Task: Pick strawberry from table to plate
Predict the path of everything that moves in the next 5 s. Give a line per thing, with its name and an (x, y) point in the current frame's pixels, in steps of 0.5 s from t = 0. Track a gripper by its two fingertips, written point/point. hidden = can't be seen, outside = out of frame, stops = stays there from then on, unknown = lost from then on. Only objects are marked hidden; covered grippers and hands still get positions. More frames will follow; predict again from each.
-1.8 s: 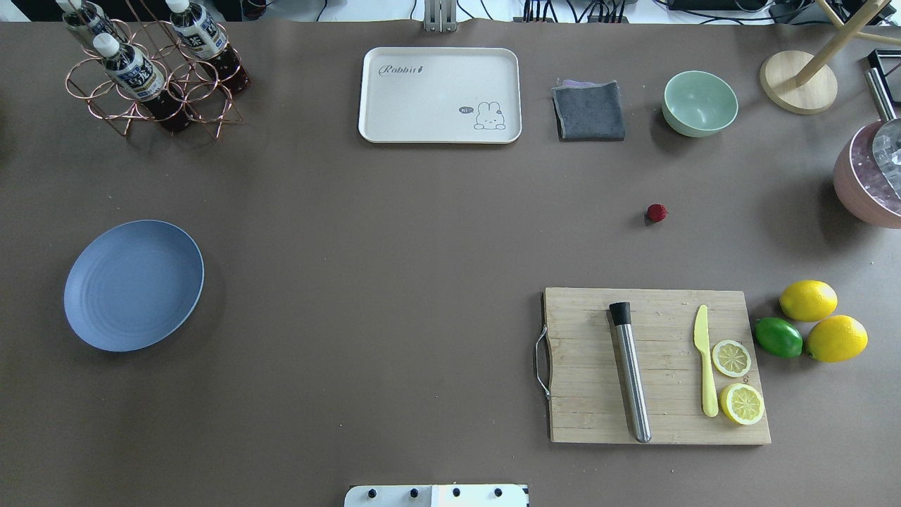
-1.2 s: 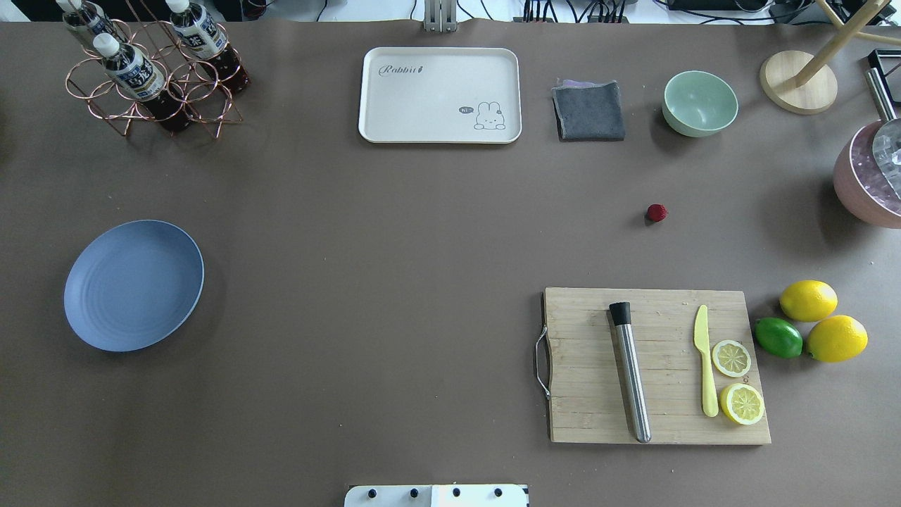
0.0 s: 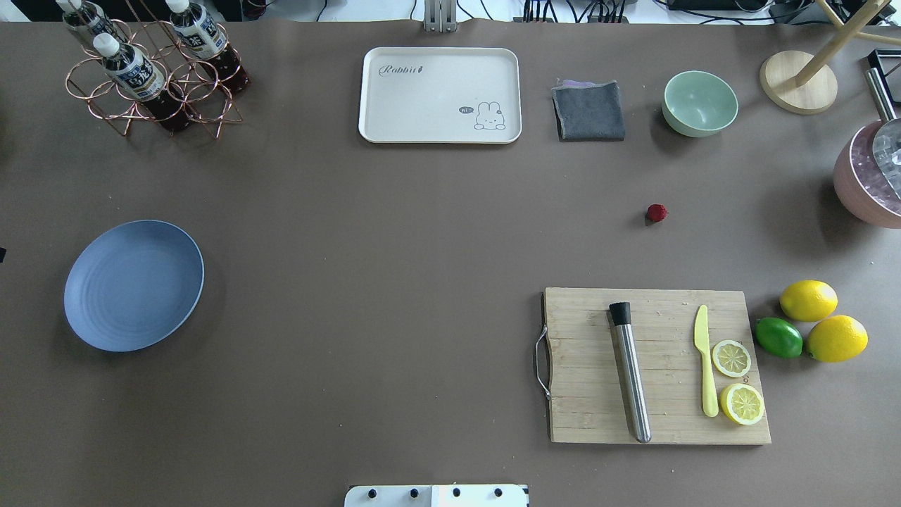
blue round plate: (134, 284) (134, 284) (134, 285) (141, 286) (154, 283) (208, 252) (308, 228) (424, 262) (458, 280) (449, 290) (441, 298)
robot's left gripper: outside/(0, 257) (10, 270)/(58, 274) (53, 268)/(98, 273) (67, 268)/(107, 272) (93, 268)/(105, 268) (146, 248)/(148, 248) (255, 241)/(257, 241) (358, 280)/(360, 280) (390, 300)/(391, 299) (385, 311)/(386, 311) (377, 313)/(378, 313)
robot's right gripper: outside outside outside outside outside outside (832, 193)/(877, 184) (740, 184)/(785, 178) (671, 198)/(715, 194) (643, 207)/(686, 201) (637, 214)/(676, 207)

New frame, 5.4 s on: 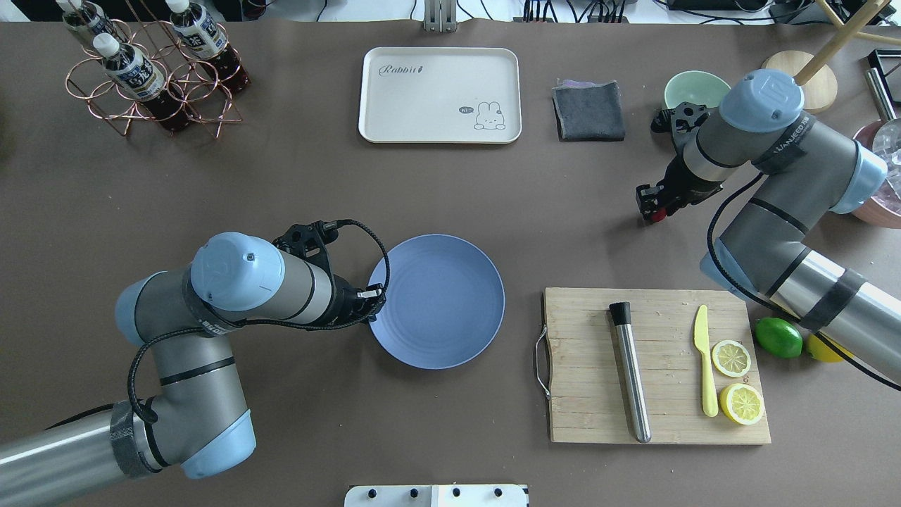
small red strawberry: (656, 213) (650, 212) (614, 214) (534, 243) (444, 300) (441, 304) stops
robot's left gripper: (371, 316)/(374, 315) (358, 318)/(385, 308) (329, 308)/(364, 296) (251, 282)/(287, 277) (194, 266)/(230, 264) (189, 264)/(225, 263) (174, 253)/(210, 251) (84, 219)/(120, 220) outside outside outside
robot's right gripper: (643, 216)/(668, 212) (639, 214)/(655, 212) (575, 219)/(592, 218) (487, 257)/(505, 258) (434, 302)/(452, 303) (429, 307)/(452, 307) (444, 271)/(498, 274) (592, 207)/(644, 201) (796, 189)/(842, 177) outside outside

